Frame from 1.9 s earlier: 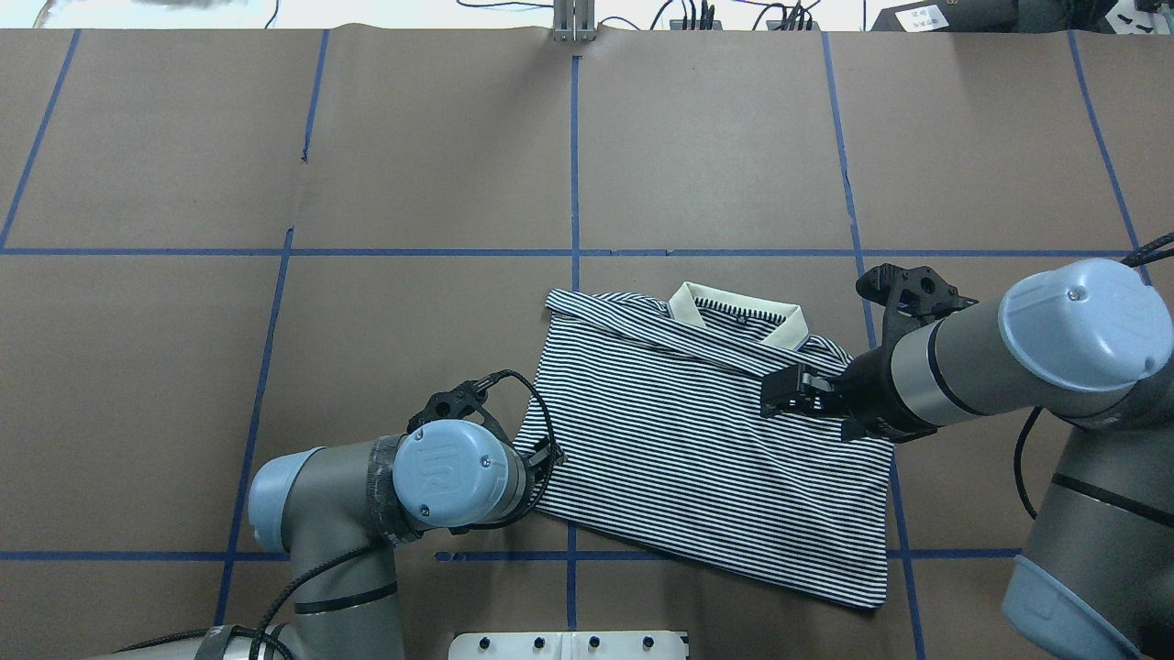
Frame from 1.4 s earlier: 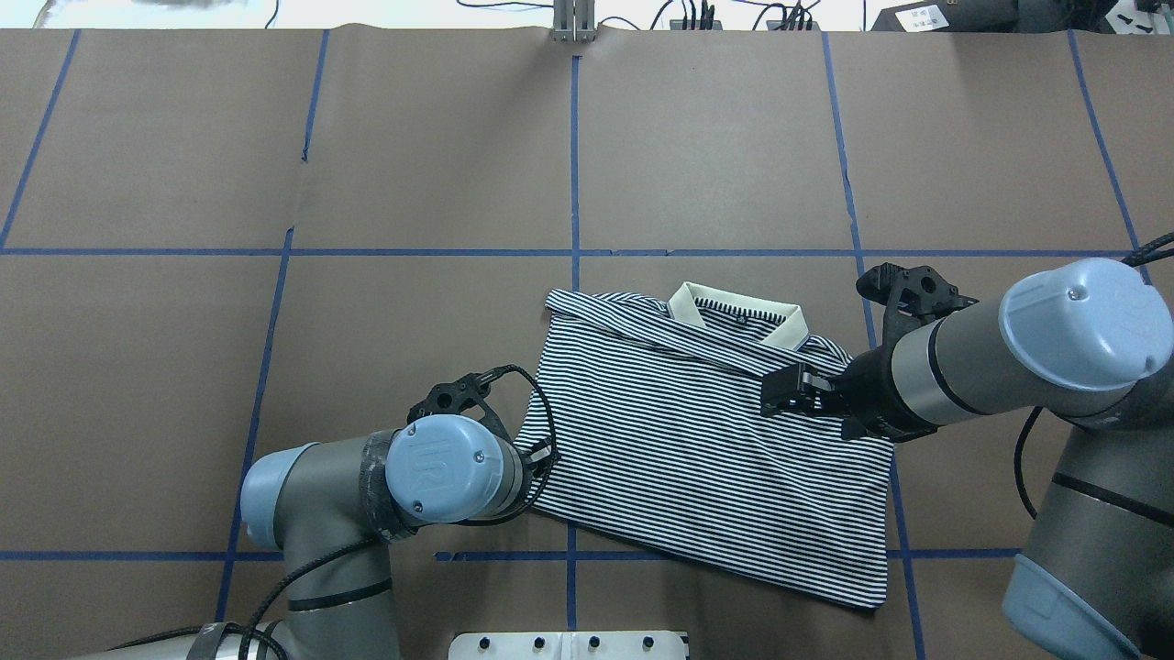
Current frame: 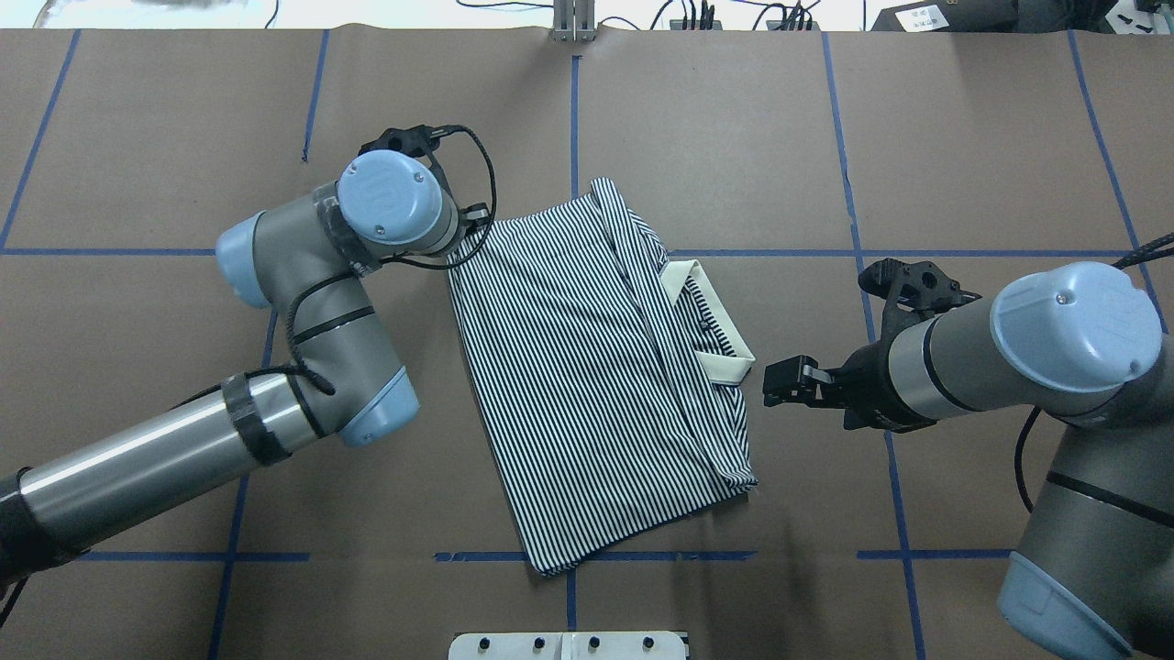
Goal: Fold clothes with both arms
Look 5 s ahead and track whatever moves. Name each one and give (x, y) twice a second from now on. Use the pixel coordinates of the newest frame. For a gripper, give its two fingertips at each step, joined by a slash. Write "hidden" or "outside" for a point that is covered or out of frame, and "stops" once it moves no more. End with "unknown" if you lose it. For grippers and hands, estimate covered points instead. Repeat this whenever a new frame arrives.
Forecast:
striped shirt with white collar: (602, 374) (588, 351) (574, 328) (567, 317) stops
robot's left gripper: (451, 240)/(452, 239) (487, 161)/(488, 161) (484, 137)/(500, 135) (441, 145)/(502, 136) (371, 189)/(436, 179) (339, 224)/(412, 217) (335, 243)/(409, 235) stops
robot's right gripper: (768, 398)/(841, 419) (767, 393)/(839, 413) (746, 376)/(818, 396) (720, 364)/(792, 378) (686, 374)/(759, 380) (637, 413)/(709, 412) (615, 431)/(685, 425) (632, 438)/(701, 428) (655, 437)/(723, 423) (709, 435)/(778, 418) (667, 396)/(738, 376)

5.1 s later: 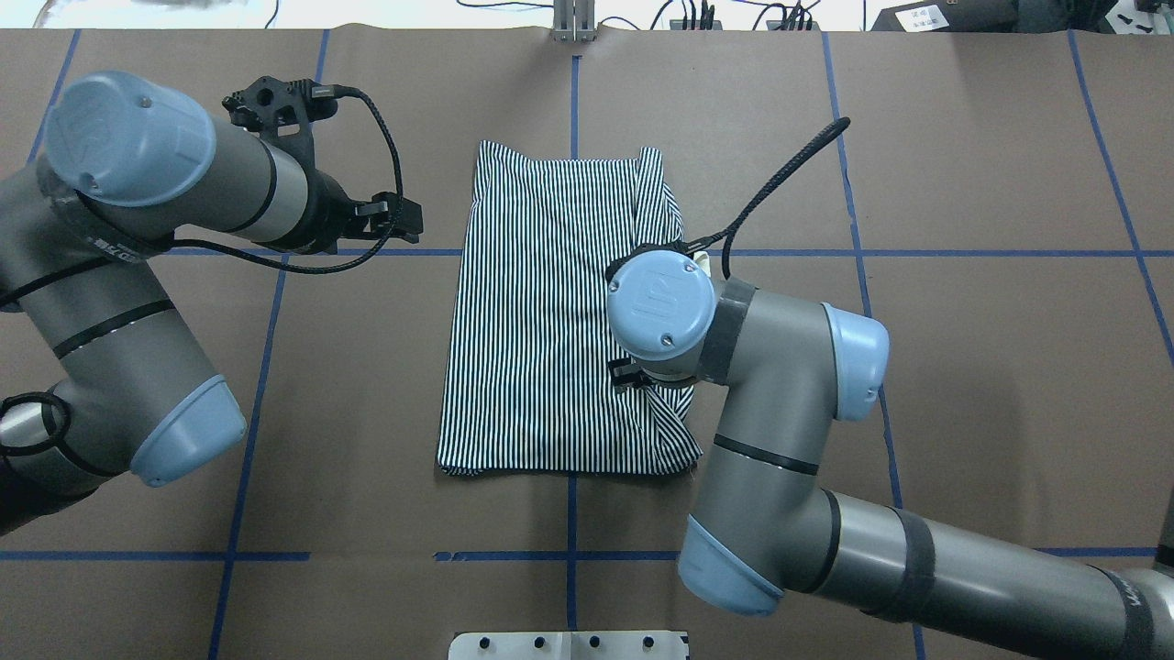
robot's right gripper: (647, 382)/(716, 361) (627, 367)/(692, 347) (638, 374)/(702, 354) (645, 380)/(709, 360) (655, 378)/(718, 358) (714, 370)/(778, 345) (711, 340)/(778, 313) (630, 274)/(690, 250) (637, 269)/(694, 243) (704, 255)/(761, 227) (755, 232)/(814, 201)

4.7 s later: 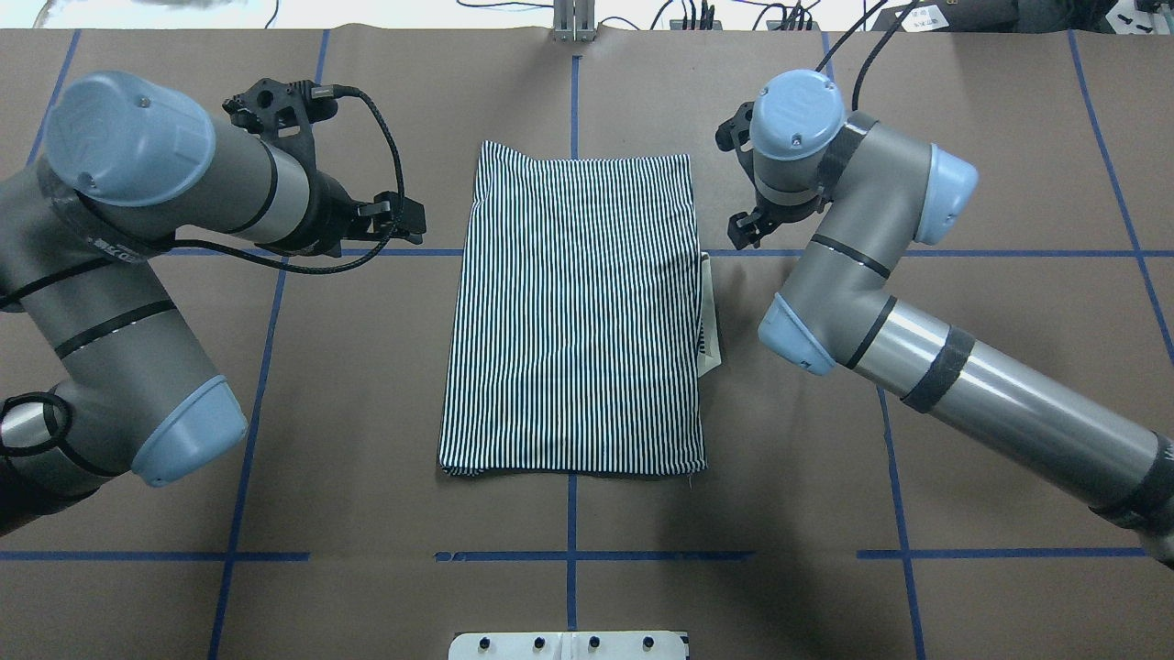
robot's left gripper: (343, 246)/(416, 235) (348, 271)/(420, 253) (403, 407)/(469, 372) (431, 445)/(490, 406) (428, 449)/(486, 411) (428, 451)/(486, 413) (427, 461)/(485, 423) (431, 465)/(482, 432) (457, 452)/(465, 447) (458, 451)/(460, 450) (454, 465)/(456, 464)
robot's right gripper: (751, 242)/(808, 210) (738, 235)/(800, 209) (705, 278)/(774, 266) (692, 295)/(762, 286) (691, 295)/(761, 287) (690, 295)/(760, 287) (690, 296)/(760, 287) (691, 296)/(761, 288) (690, 296)/(760, 288) (685, 302)/(756, 295) (641, 361)/(713, 377)

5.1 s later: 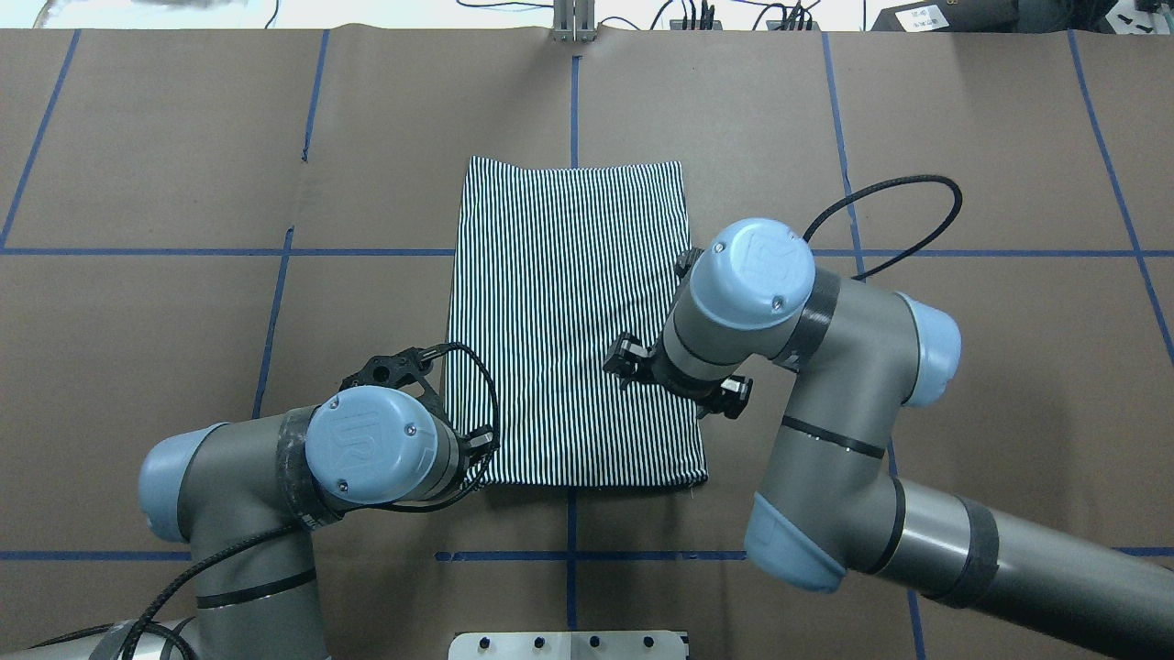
striped shirt with white collar: (574, 328) (574, 328) (574, 329) (574, 330) (574, 330) (574, 332) (574, 334) (574, 336) (571, 346) stops
robot's left gripper: (454, 467)/(456, 466) (455, 469)/(457, 468) (457, 469)/(458, 468) (457, 471)/(459, 470) (457, 472)/(459, 471) (459, 472)/(460, 471) (461, 472)/(462, 471) (465, 475)/(467, 474) (473, 496)/(474, 495) (476, 552)/(478, 551) (464, 527)/(466, 527)
robot's right gripper: (628, 381)/(698, 406) (610, 415)/(667, 461) (623, 425)/(676, 472) (634, 438)/(687, 484) (635, 440)/(686, 485) (641, 449)/(672, 476) (646, 455)/(663, 470) (649, 456)/(654, 461) (642, 459)/(646, 463) (629, 509)/(633, 513) (629, 480)/(633, 484)

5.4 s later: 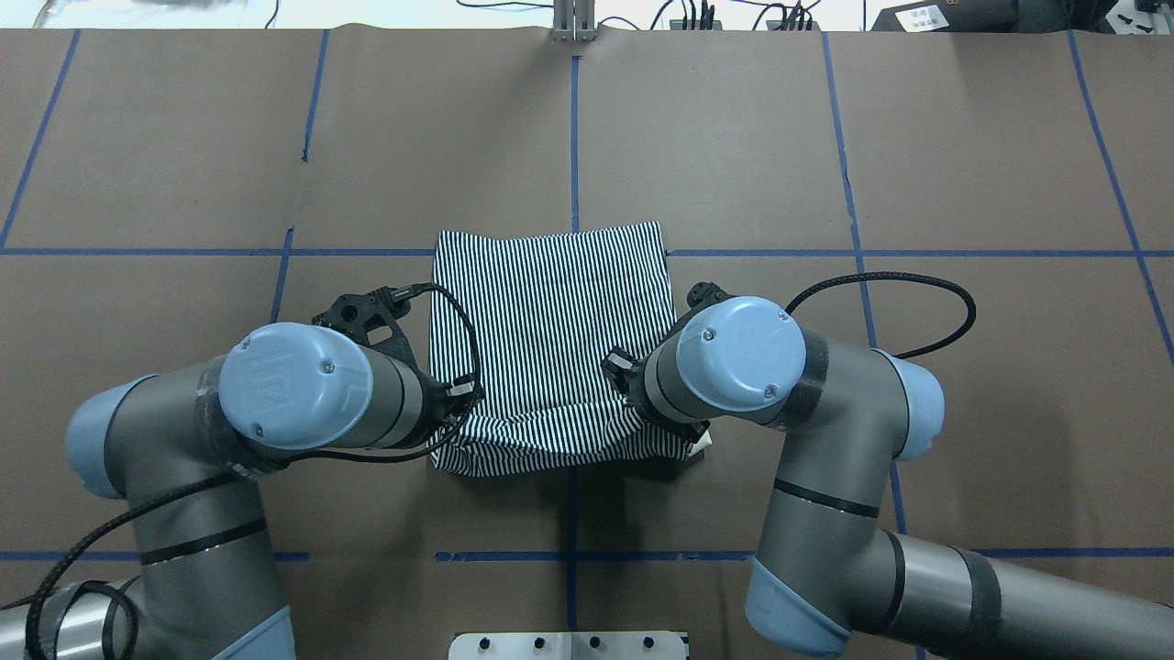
striped shirt with white collar: (560, 352) (560, 330) (561, 307) stops
robot's left gripper: (449, 420)/(451, 419) (453, 384)/(454, 383) (425, 272)/(433, 268) (390, 231)/(439, 210) (355, 213)/(417, 188) (200, 159)/(270, 144) outside/(18, 95) outside outside outside outside
robot's right gripper: (632, 405)/(637, 409) (615, 356)/(620, 360) (618, 249)/(623, 253) (618, 168)/(658, 201) (609, 162)/(668, 191) (676, 148)/(745, 150) (960, 146)/(1033, 131) outside outside outside outside

